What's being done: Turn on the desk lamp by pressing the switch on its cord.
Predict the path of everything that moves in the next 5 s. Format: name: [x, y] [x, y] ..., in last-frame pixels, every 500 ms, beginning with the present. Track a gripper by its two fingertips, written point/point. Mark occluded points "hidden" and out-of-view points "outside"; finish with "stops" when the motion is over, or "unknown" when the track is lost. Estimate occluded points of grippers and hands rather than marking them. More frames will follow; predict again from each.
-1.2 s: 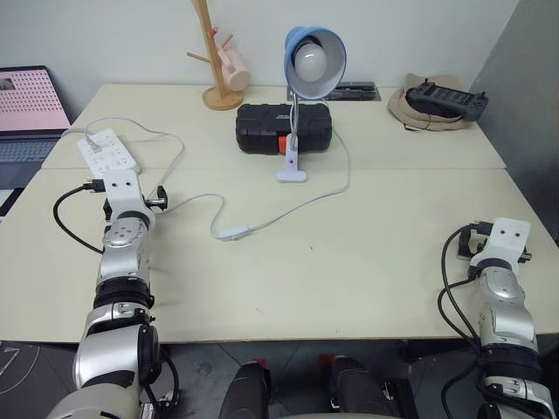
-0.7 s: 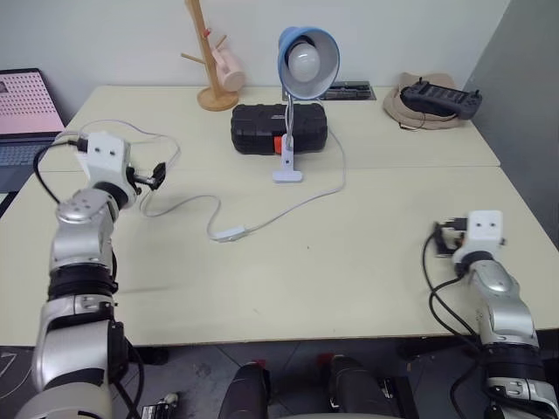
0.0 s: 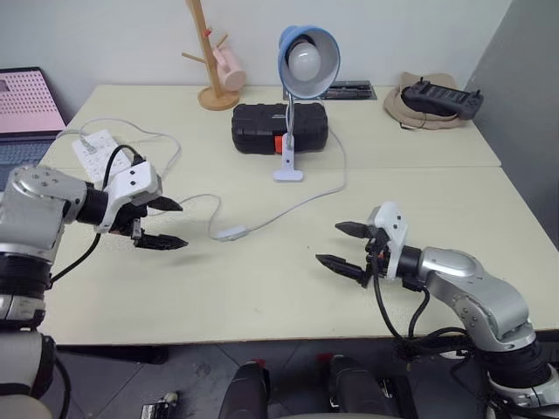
white inline cord switch: [231, 234] [231, 234] [232, 235] [251, 226] [294, 209] [319, 208] [323, 211] [326, 212] [326, 208] [314, 201] [289, 199]
left gripper: [183, 209]/[189, 244] [218, 217]/[219, 249] [225, 227]/[226, 247] [244, 227]/[246, 236] [289, 219]/[291, 223] [318, 220]/[320, 223] [321, 224]/[324, 227] [324, 227]/[327, 230] [324, 226]/[326, 228] [312, 216]/[315, 220] [285, 204]/[287, 212]
right gripper: [315, 256]/[335, 225] [309, 250]/[333, 223] [316, 246]/[341, 222] [323, 240]/[349, 220] [335, 223]/[351, 214] [340, 206]/[344, 200] [327, 207]/[332, 206] [316, 208]/[321, 212] [317, 211]/[321, 214] [324, 215]/[332, 219] [333, 234]/[356, 219]

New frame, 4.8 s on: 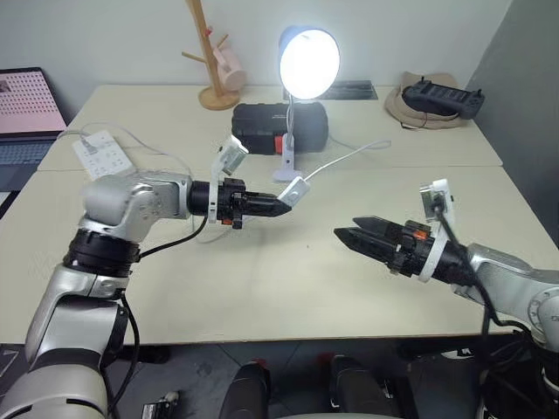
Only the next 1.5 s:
white inline cord switch: [293, 193] [284, 208] [288, 212] [288, 212]
left gripper: [290, 205]/[292, 209] [278, 203]/[280, 215] [274, 196]/[277, 220] [226, 170]/[233, 205]
right gripper: [334, 230]/[352, 219] [331, 240]/[362, 219] [332, 242]/[362, 222] [347, 238]/[375, 215]

